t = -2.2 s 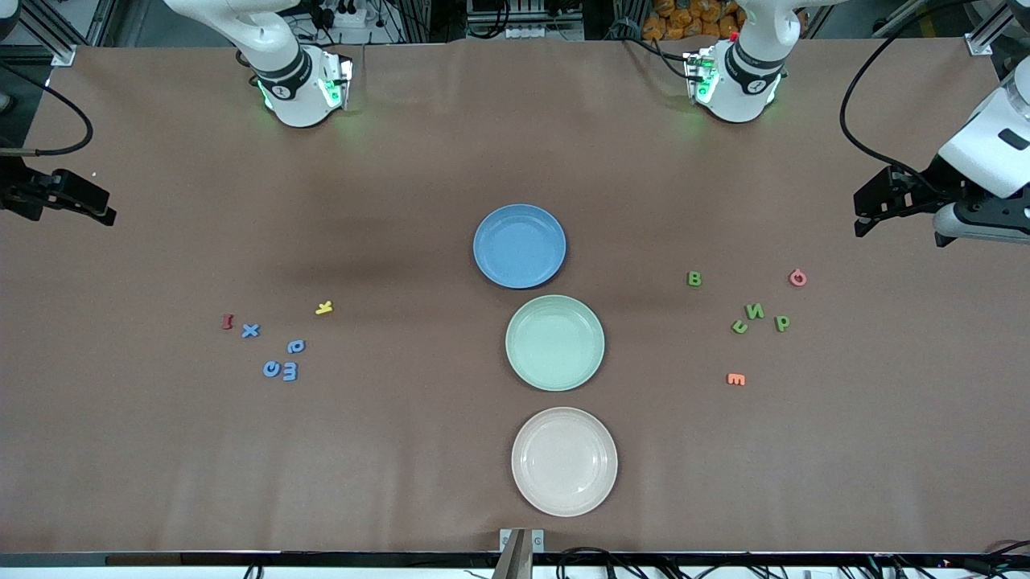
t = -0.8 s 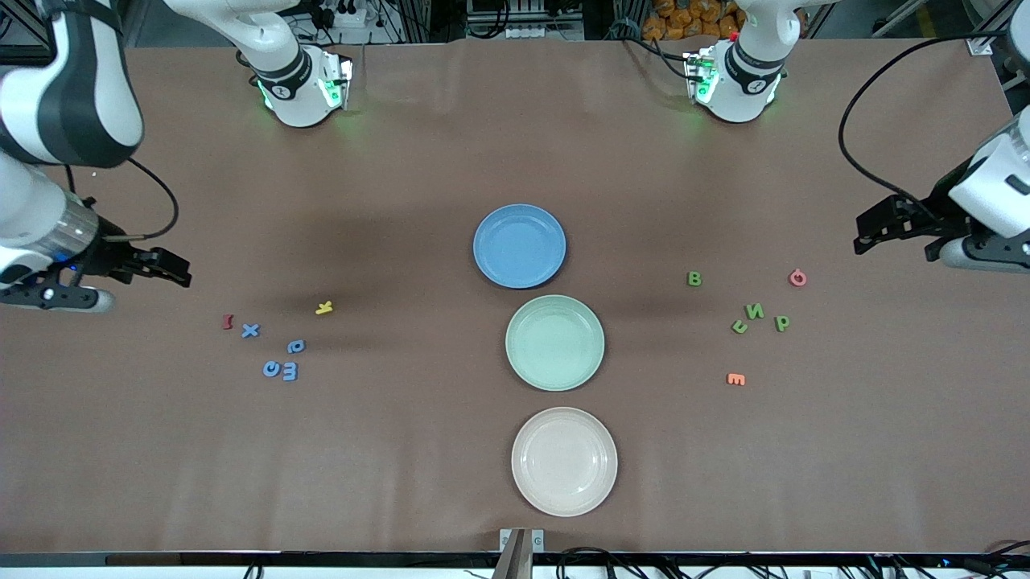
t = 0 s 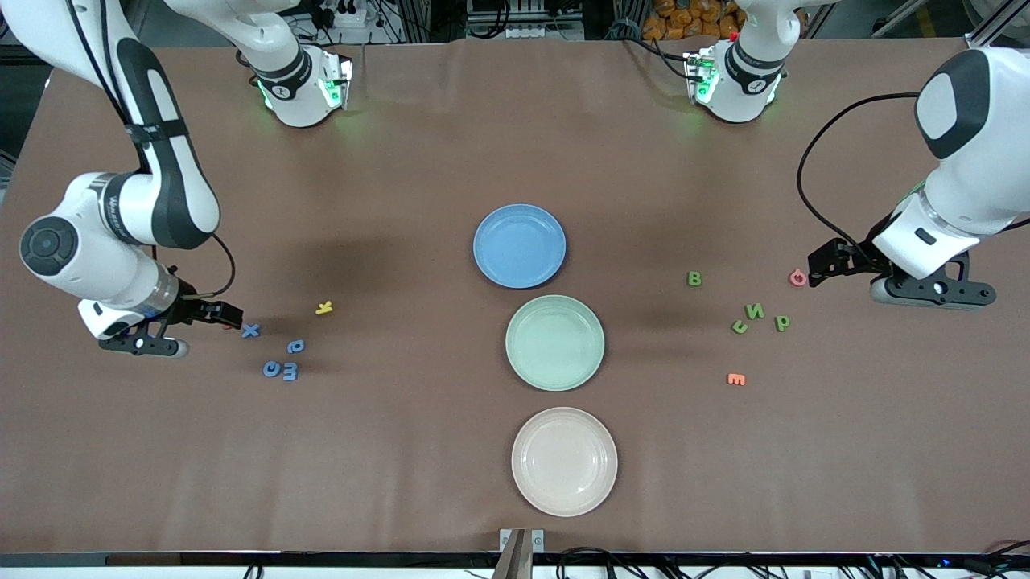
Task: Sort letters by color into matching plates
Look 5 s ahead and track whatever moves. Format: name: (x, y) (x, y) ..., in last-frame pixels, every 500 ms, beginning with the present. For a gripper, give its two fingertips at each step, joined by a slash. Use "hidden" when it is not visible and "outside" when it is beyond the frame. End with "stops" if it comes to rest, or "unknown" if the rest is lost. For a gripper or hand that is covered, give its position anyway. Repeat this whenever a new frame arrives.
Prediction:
robot's left gripper: (813, 284)/(870, 289) (801, 280)/(857, 286) (789, 280)/(843, 286) (781, 283)/(834, 289) (761, 292)/(810, 298) (756, 303)/(795, 308) (775, 315)/(809, 318) (770, 323)/(798, 326) stops
robot's right gripper: (193, 320)/(238, 324) (211, 329)/(254, 332) (218, 332)/(261, 327) (226, 328)/(268, 323) (232, 327)/(273, 323) (235, 330)/(275, 326) (240, 328)/(272, 324) (240, 328)/(267, 325) stops

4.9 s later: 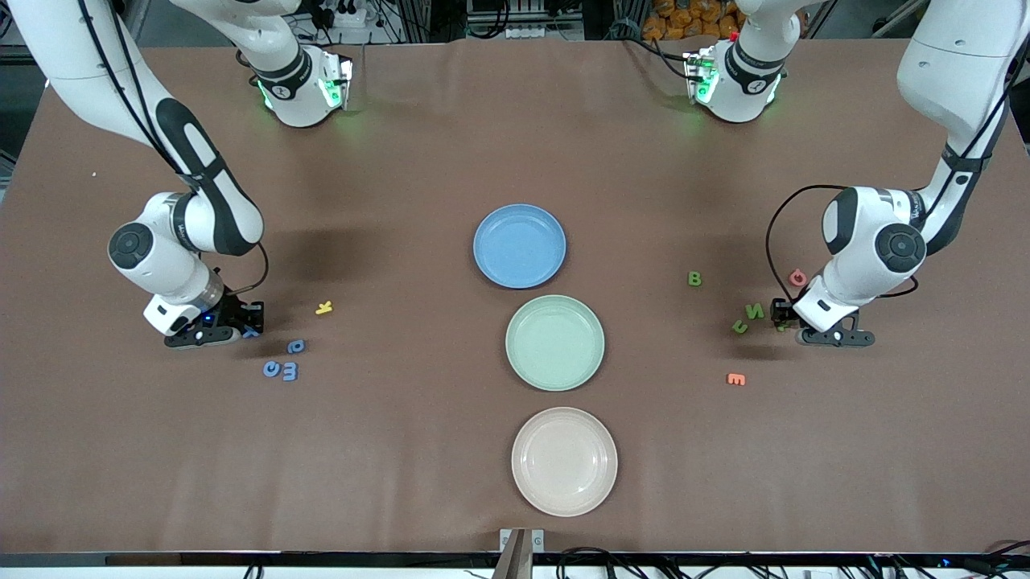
blue letter X: (249, 330) (253, 329) (276, 326) (306, 325) hidden hidden hidden hidden (512, 249) stops
green letter P: (782, 323) (782, 323) (782, 323) hidden (771, 347) hidden hidden hidden hidden (575, 341) (575, 341)
robot's left gripper: (777, 323)/(800, 324) (775, 323)/(795, 324) (775, 326)/(789, 326) (775, 335)/(787, 336) (760, 351)/(773, 352) (684, 339)/(697, 344) (601, 324)/(614, 329) (565, 333)/(577, 336) (602, 337)/(642, 343) (695, 321)/(746, 323) (704, 288)/(751, 287)
robot's right gripper: (245, 331)/(260, 329) (249, 329)/(264, 326) (265, 325)/(281, 322) (336, 316)/(352, 315) (410, 287)/(427, 285) (477, 254)/(492, 250) (503, 238)/(523, 232) (484, 243)/(525, 233) (411, 259)/(457, 250) (281, 299)/(330, 290) (193, 325)/(241, 322)

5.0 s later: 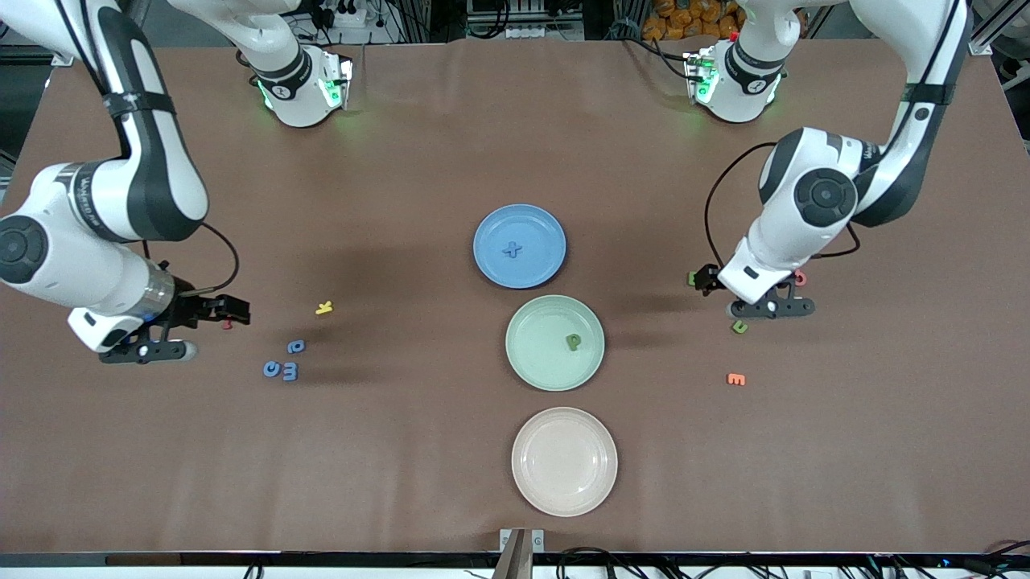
green letter B: (694, 278) (694, 278) hidden hidden hidden (690, 280) hidden hidden hidden hidden (563, 355)
robot's left gripper: (705, 292)/(753, 291) (695, 277)/(737, 276) (683, 284)/(713, 284) (674, 283)/(703, 284) (677, 278)/(700, 278) (683, 277)/(694, 277) (673, 294)/(685, 295) (613, 328)/(626, 331) (584, 340)/(597, 342) (552, 330)/(564, 332) (567, 343)/(607, 347)
robot's right gripper: (198, 323)/(246, 320) (189, 345)/(234, 345) (201, 358)/(245, 358) (222, 367)/(263, 366) (237, 369)/(278, 367) (241, 369)/(281, 366) stops

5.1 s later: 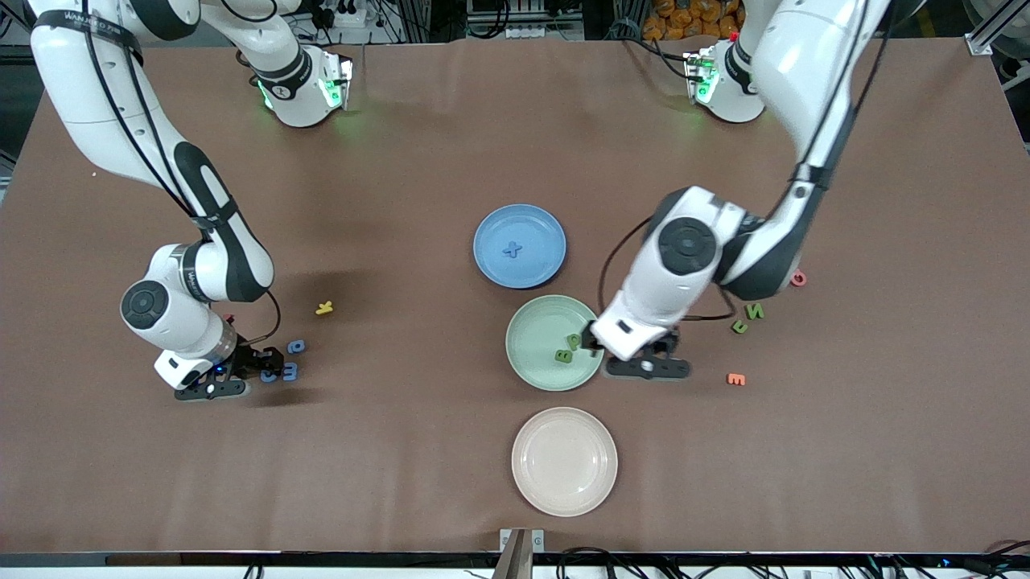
robot's left gripper: (596, 353)/(644, 355) (685, 354)/(736, 359) (699, 346)/(746, 355) (724, 330)/(765, 354) (725, 320)/(760, 348) (721, 311)/(755, 339) (723, 313)/(754, 340) (732, 320)/(757, 342) (738, 330)/(747, 338) (741, 338)/(751, 346) (751, 358)/(762, 366)
robot's right gripper: (245, 375)/(278, 372) (248, 376)/(280, 373) (253, 378)/(275, 375) (255, 379)/(273, 377) (256, 379)/(272, 377) (255, 380)/(271, 378) (250, 374)/(267, 372) (318, 354)/(336, 352) (419, 313)/(436, 309) (491, 266)/(507, 259) (511, 244)/(526, 236)

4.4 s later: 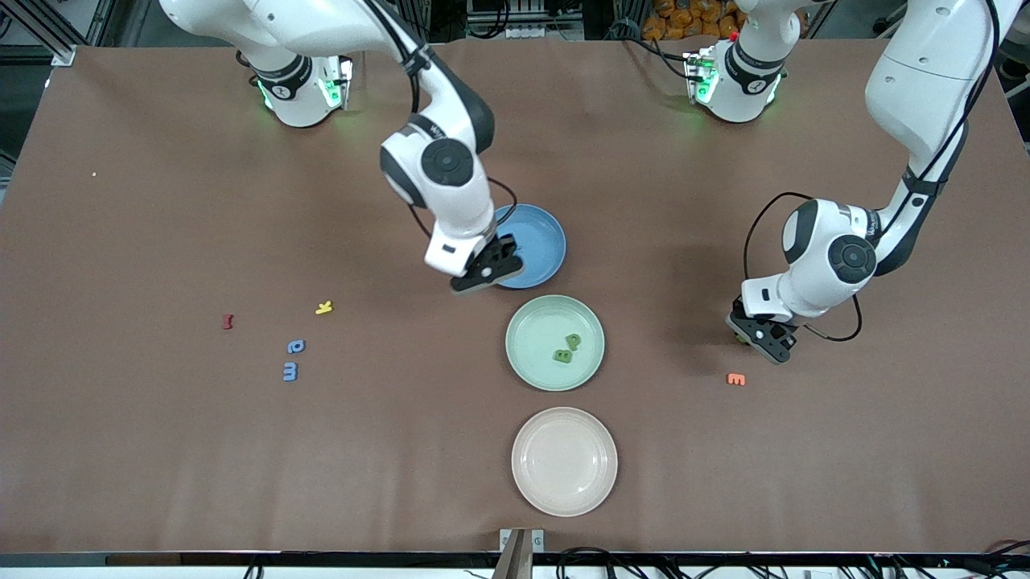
green letter U: (742, 336) hidden hidden hidden hidden hidden hidden hidden hidden hidden (587, 346)
robot's left gripper: (739, 334)/(748, 342) (749, 354)/(759, 363) (740, 364)/(751, 372) (708, 358)/(720, 366) (687, 355)/(699, 363) (657, 347)/(669, 353) (590, 329)/(602, 333) (562, 317)/(575, 320) (593, 344)/(632, 351) (679, 341)/(728, 353) (748, 330)/(795, 347)
robot's right gripper: (480, 276)/(496, 270) (511, 244)/(525, 237) (498, 251)/(533, 235) (437, 287)/(480, 275) (319, 340)/(366, 332) (244, 359)/(289, 352) (244, 372)/(287, 365) (254, 377)/(296, 370) (250, 377)/(293, 370) (255, 380)/(296, 373) (264, 381)/(298, 374)

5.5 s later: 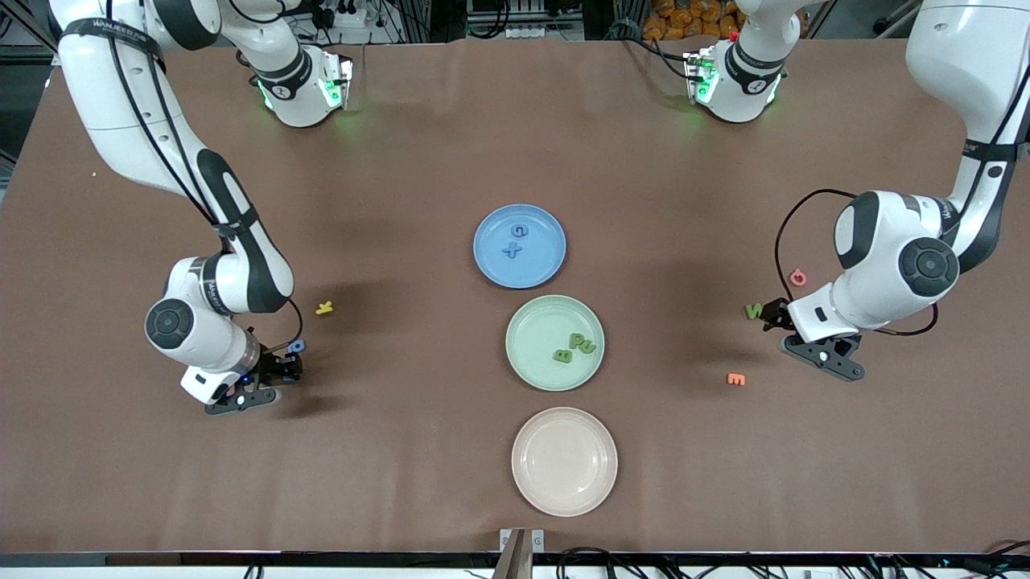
robot's left gripper: (767, 329)/(811, 349) (767, 322)/(807, 341) (781, 316)/(818, 336) (767, 307)/(801, 326) (759, 308)/(790, 321) (744, 308)/(774, 313) (737, 309)/(764, 309) (739, 307)/(765, 308) (742, 307)/(766, 308) (747, 308)/(769, 309) (751, 312)/(767, 313)
robot's right gripper: (271, 381)/(297, 376) (275, 383)/(294, 378) (278, 383)/(292, 379) (279, 383)/(292, 380) (279, 383)/(292, 380) (276, 377)/(290, 374) (307, 355)/(321, 352) (394, 326)/(409, 322) (470, 289)/(483, 283) (513, 257)/(524, 250) (508, 259)/(533, 246)

